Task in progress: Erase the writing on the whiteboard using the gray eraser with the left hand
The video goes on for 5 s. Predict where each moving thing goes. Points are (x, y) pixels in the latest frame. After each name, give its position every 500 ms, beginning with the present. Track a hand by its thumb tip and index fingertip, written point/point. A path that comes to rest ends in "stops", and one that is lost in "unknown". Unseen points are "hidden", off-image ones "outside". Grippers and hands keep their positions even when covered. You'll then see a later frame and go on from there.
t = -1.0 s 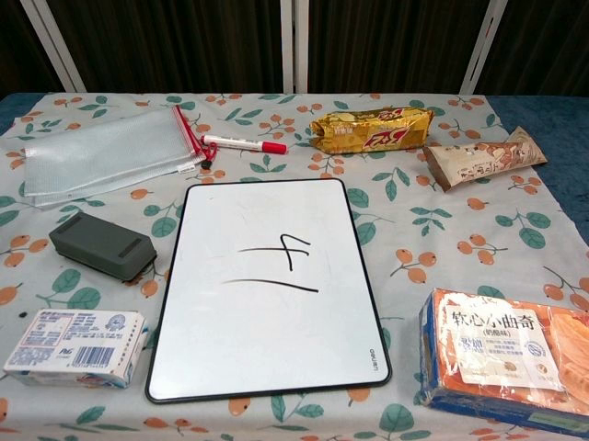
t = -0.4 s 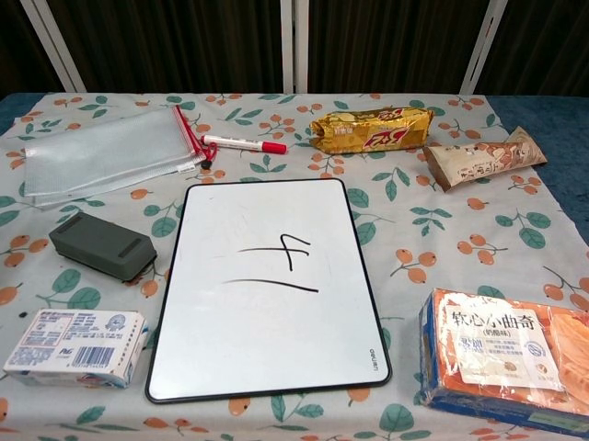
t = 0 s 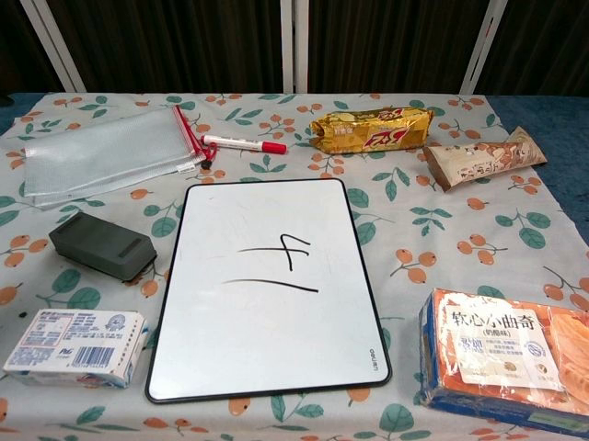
gray whiteboard eraser: (103, 246) (103, 246) (103, 246) (103, 247) (102, 248) (106, 242) (123, 226) (192, 252) (228, 280) (257, 281) (277, 269)
left robot hand: outside (29, 279)/(121, 198) (77, 263)/(137, 219) (84, 262)/(129, 230) (87, 260)/(128, 231) (91, 254)/(130, 226) (107, 239)/(145, 208) (174, 265)/(217, 233) (213, 293)/(255, 262) (245, 295)/(283, 263) (266, 284)/(302, 252)

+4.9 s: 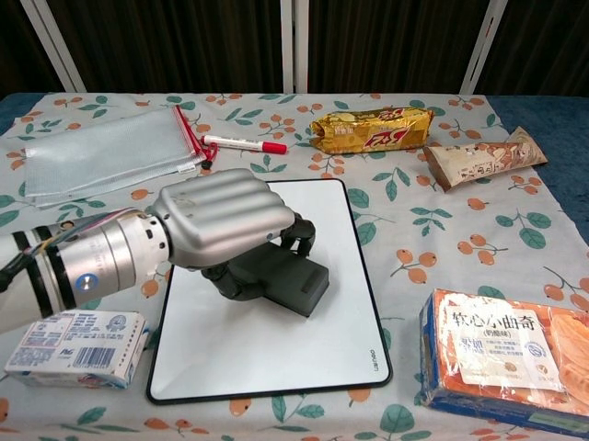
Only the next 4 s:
gray whiteboard eraser: (277, 276) (279, 243) (274, 212) (275, 211) (254, 240) (207, 236) (121, 188) (64, 191) (68, 220)
left robot hand: (265, 290)/(302, 258) (270, 257)/(301, 227) (268, 226)/(296, 197) (269, 225)/(297, 195) (244, 255)/(278, 224) (196, 252)/(232, 220) (111, 207)/(143, 171) (54, 210)/(85, 172) (61, 238)/(92, 202)

